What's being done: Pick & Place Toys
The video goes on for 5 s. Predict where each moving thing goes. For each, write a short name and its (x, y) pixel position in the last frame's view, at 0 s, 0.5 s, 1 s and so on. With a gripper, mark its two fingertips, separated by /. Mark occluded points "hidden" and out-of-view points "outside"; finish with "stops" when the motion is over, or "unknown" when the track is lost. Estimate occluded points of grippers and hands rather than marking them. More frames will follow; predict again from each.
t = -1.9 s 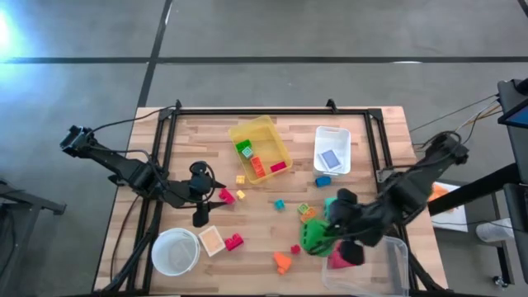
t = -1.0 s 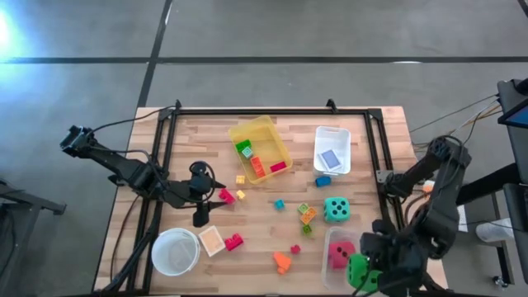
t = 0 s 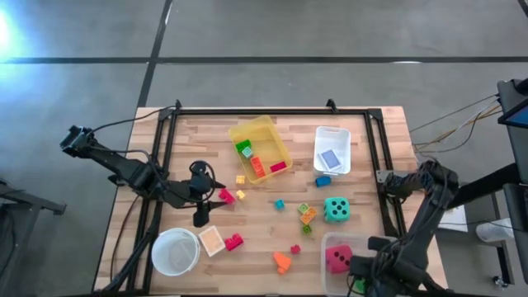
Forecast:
robot's right gripper: (372, 276)/(372, 276) (368, 272)/(368, 272) (367, 270)/(367, 270) (366, 271)/(366, 271) (367, 273)/(368, 266) (372, 283)/(376, 263) (370, 283)/(377, 264) (359, 282)/(363, 261) (332, 244)/(333, 223) (308, 223)/(306, 203) (305, 219)/(303, 201)

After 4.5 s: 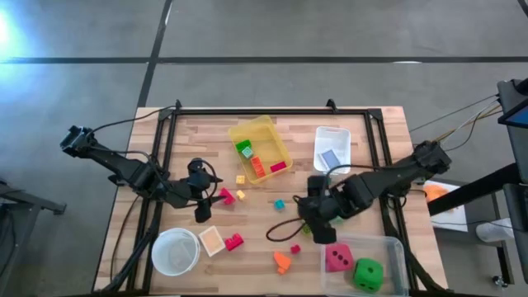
robot's right gripper: (308, 223)/(306, 203) (305, 219)/(303, 201) (300, 219)/(307, 204) (299, 215)/(306, 201) (300, 216)/(307, 202) (301, 212)/(304, 206) (295, 210)/(298, 204) (293, 194)/(295, 188) (277, 167)/(280, 161) (262, 159)/(266, 154) (266, 165)/(268, 160)

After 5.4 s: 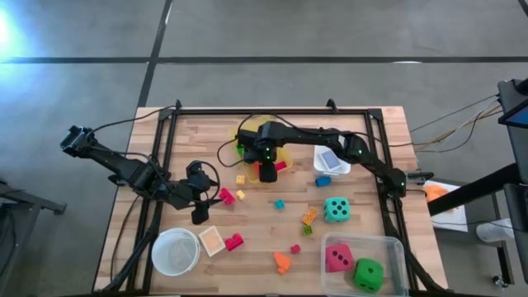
large green die: (368, 275) (368, 275) (368, 275) (368, 275) (368, 275) (368, 275) (368, 273) (369, 271) (370, 269) (368, 263) (366, 259)
clear plastic bin: (364, 265) (364, 265) (364, 265) (364, 265) (364, 265) (364, 265) (364, 264) (364, 262) (365, 260) (362, 256) (361, 253)
robot's right gripper: (266, 171)/(266, 165) (267, 175)/(267, 169) (269, 176)/(268, 170) (269, 180)/(270, 166) (272, 177)/(272, 160) (283, 188)/(282, 169) (309, 208)/(307, 188) (312, 222)/(307, 202) (310, 225)/(304, 209) (308, 218)/(305, 206) (295, 212)/(294, 200)

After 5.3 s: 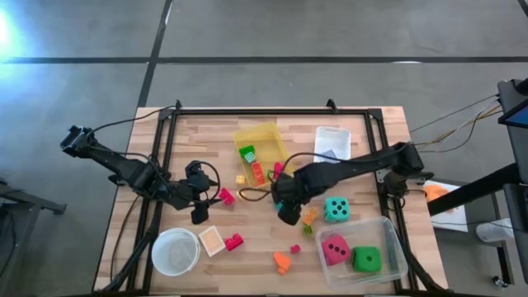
light orange rectangular brick: (309, 216) (309, 216) (309, 216) (312, 218) (316, 222) stops
robot's right gripper: (291, 208)/(297, 198) (301, 218)/(306, 208) (303, 220)/(308, 211) (303, 223)/(309, 213) (306, 226)/(311, 216) (309, 230)/(310, 219) (317, 234)/(316, 222) (314, 236)/(311, 225) (315, 233)/(311, 222) (313, 239)/(309, 227) (309, 241)/(306, 229)

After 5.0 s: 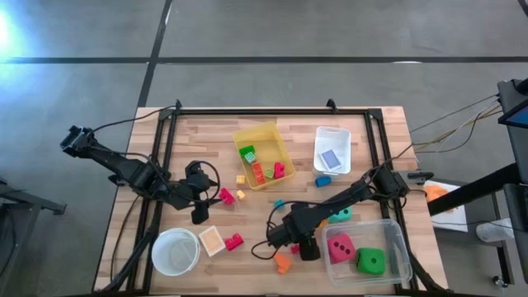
robot's right gripper: (309, 241)/(306, 229) (308, 240)/(306, 228) (310, 240)/(308, 229) (309, 237)/(308, 232) (308, 238)/(307, 233) (290, 225)/(289, 220) (265, 180)/(265, 175) (268, 169)/(268, 165) (268, 175)/(269, 172) stops

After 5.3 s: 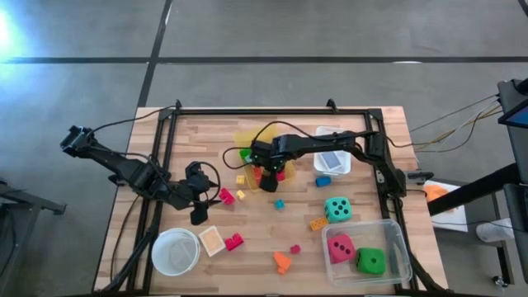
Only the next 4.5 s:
robot's left gripper: (218, 186)/(221, 201) (218, 186)/(221, 201) (220, 186)/(222, 201) (221, 178)/(226, 192) (228, 184)/(228, 199) (226, 186)/(225, 200) (227, 187)/(224, 200) (231, 189)/(227, 202) stops
robot's right gripper: (266, 182)/(270, 170) (265, 184)/(270, 169) (268, 182)/(273, 166) (279, 211)/(279, 191) (278, 234)/(276, 212) (282, 241)/(278, 219) (288, 247)/(283, 226) stops

